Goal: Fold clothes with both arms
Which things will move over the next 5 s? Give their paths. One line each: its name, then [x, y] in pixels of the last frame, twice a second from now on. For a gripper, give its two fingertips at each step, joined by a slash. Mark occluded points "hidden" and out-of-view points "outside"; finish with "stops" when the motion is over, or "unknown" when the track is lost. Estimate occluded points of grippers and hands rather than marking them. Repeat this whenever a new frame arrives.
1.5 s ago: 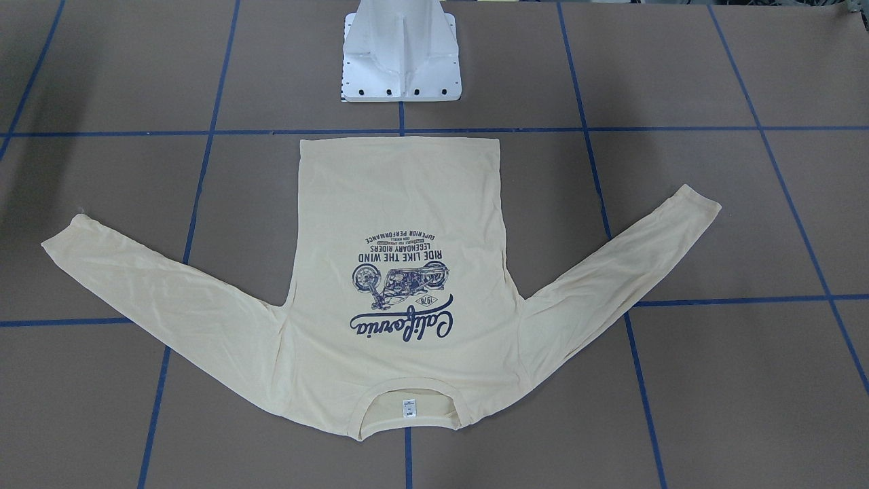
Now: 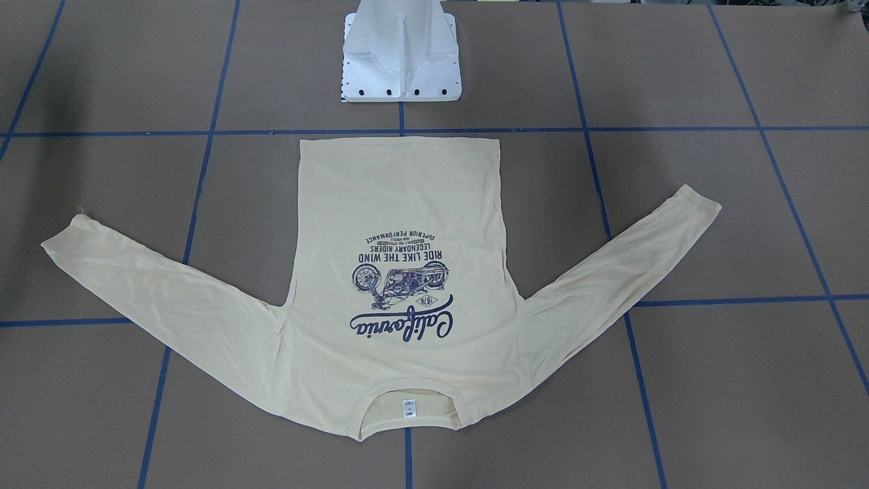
robot's right gripper: outside outside outside [28, 203]/outside [62, 229]/[20, 229] [67, 239]/[35, 239] [66, 246]/[36, 247] [57, 248]/[50, 248] [58, 243]/[57, 243] [105, 251]/[105, 251] [272, 252]/[272, 252]

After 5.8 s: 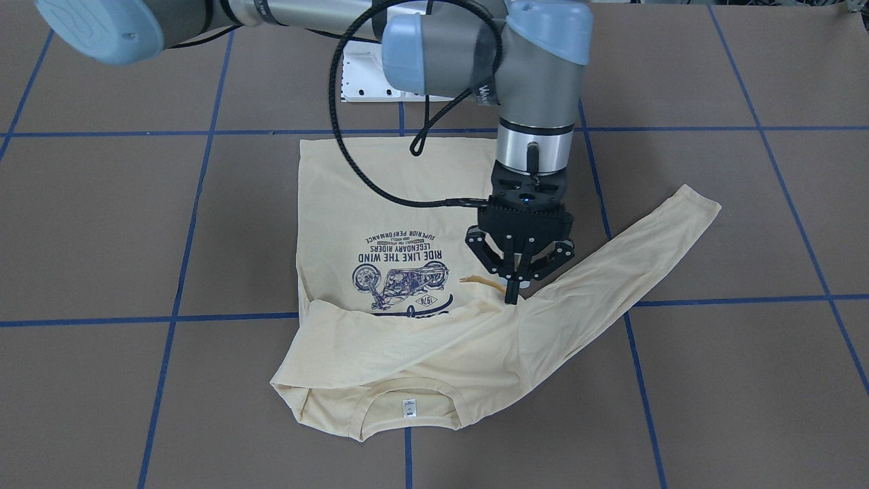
robot's left gripper: outside outside outside outside/[823, 176] [816, 205]/[759, 182] [794, 215]/[742, 196] [769, 222]/[721, 203] [749, 223]/[708, 206] [728, 220]/[700, 206] [715, 211]/[711, 209] [706, 200]/[706, 200]
robot's right gripper: [511, 301]/[510, 301] [576, 286]/[550, 281] [603, 266]/[533, 245] [479, 280]/[409, 262] [254, 247]/[183, 247] [53, 205]/outside outside outside stops

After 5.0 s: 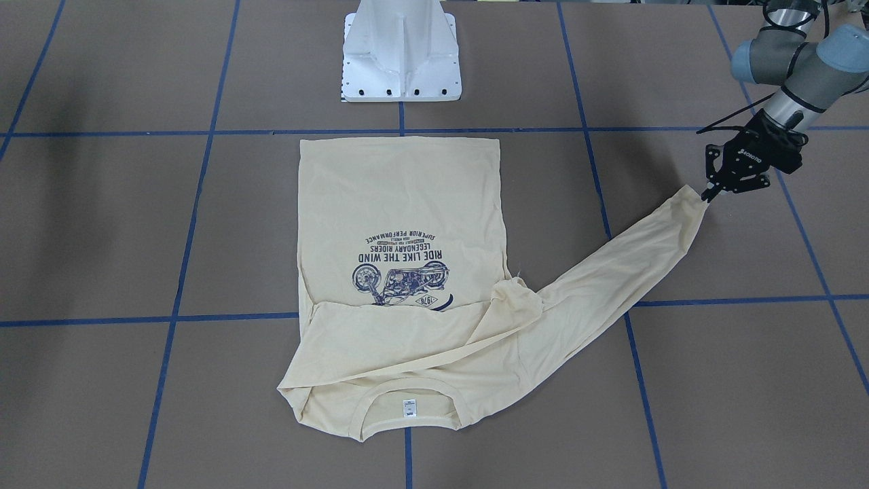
cream long-sleeved printed shirt: [428, 289] [423, 290] [418, 290] [414, 291] stops
robot's left gripper: [706, 200]/[705, 200] [671, 219]/[670, 219] [575, 243]/[574, 242] [442, 275]/[441, 275] [357, 299]/[357, 299] [327, 300]/[314, 299] [339, 290]/[284, 281] [432, 265]/[379, 249] [515, 202]/[465, 184] [535, 163]/[488, 150] [518, 139]/[478, 133]
robot's right gripper: outside outside outside outside outside outside outside [19, 170]/outside [143, 153]/[91, 159] [213, 134]/[166, 135] [249, 130]/[203, 130]

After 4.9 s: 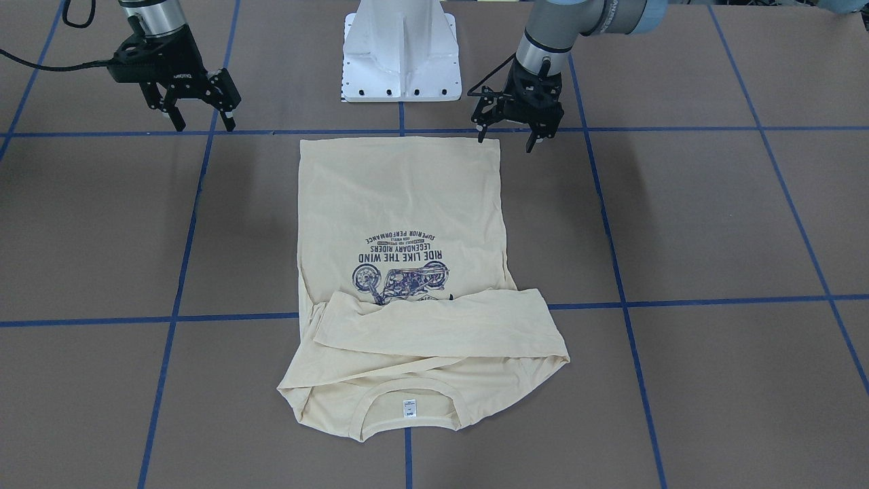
robot's left gripper: [523, 144]/[480, 136] [507, 135]/[480, 133] [505, 139]/[483, 138] [505, 142]/[484, 141] [505, 144]/[486, 143] [505, 145]/[487, 145] [495, 144]/[494, 144] [492, 140]/[492, 140] stops
robot's right gripper: [240, 129]/[194, 129] [280, 141]/[236, 139] [287, 144]/[243, 142] [287, 144]/[243, 142] [287, 144]/[243, 142] [287, 144]/[243, 142] [287, 144]/[243, 142] [293, 145]/[250, 142] [316, 148]/[278, 146] [316, 147]/[288, 146] [314, 148]/[291, 148]

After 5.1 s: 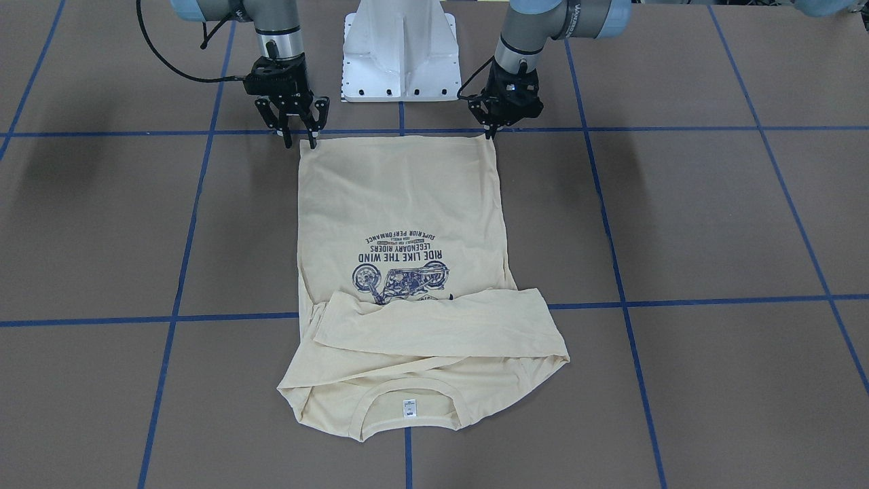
cream long-sleeved printed shirt: [410, 291] [410, 291] [409, 275] [408, 232] [406, 189] [405, 177] [407, 211] [410, 235] stops
robot's left gripper: [490, 137]/[490, 137] [490, 137]/[490, 137] [490, 137]/[490, 137] [488, 125]/[487, 125] [498, 47]/[498, 47] [502, 19]/[502, 19] [502, 120]/[502, 120] [534, 182]/[534, 182] [530, 242]/[529, 242] [528, 272]/[527, 272] [551, 260]/[515, 251]
robot's right gripper: [313, 149]/[291, 148] [312, 151]/[291, 150] [304, 151]/[303, 151] [306, 140]/[306, 140] [291, 52]/[291, 52] [277, 32]/[276, 32] [283, 129]/[283, 129] [294, 207]/[293, 207] [298, 250]/[297, 250] [297, 288]/[287, 286] [299, 287]/[250, 281]

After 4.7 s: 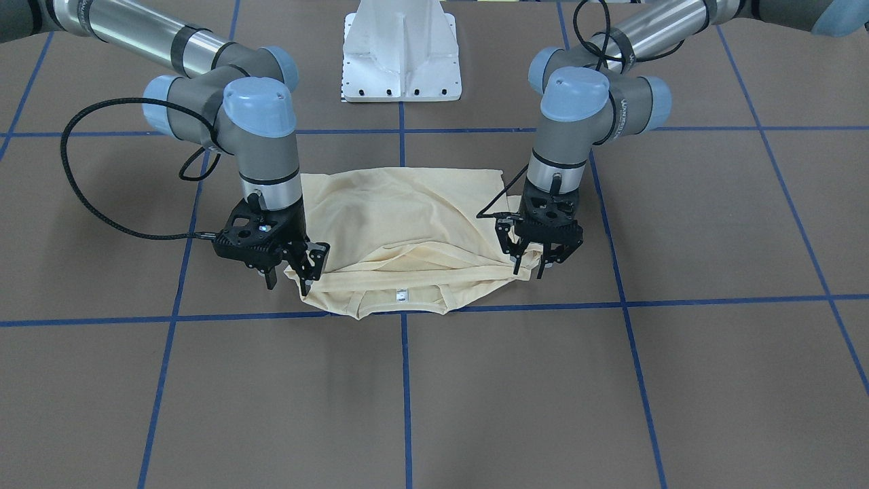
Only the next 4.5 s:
cream long-sleeved printed shirt: [410, 240] [410, 240] [410, 240] [410, 240] [410, 240] [415, 241] [423, 242] [455, 270] [494, 306] [509, 321]
robot's left gripper: [535, 275]/[520, 273] [569, 237]/[522, 223] [538, 194]/[497, 181] [511, 177]/[483, 168] [504, 174]/[480, 167] [494, 173]/[492, 172] [519, 194]/[519, 194] [588, 291]/[588, 290] [626, 402]/[619, 400] [654, 389]/[605, 372]
robot's right gripper: [303, 293]/[275, 287] [274, 269]/[220, 266] [249, 245]/[194, 245] [248, 245]/[193, 244] [248, 245]/[193, 244] [247, 246]/[192, 244] [247, 246]/[193, 245] [250, 246]/[195, 245] [257, 245]/[203, 244] [338, 266]/[289, 257]

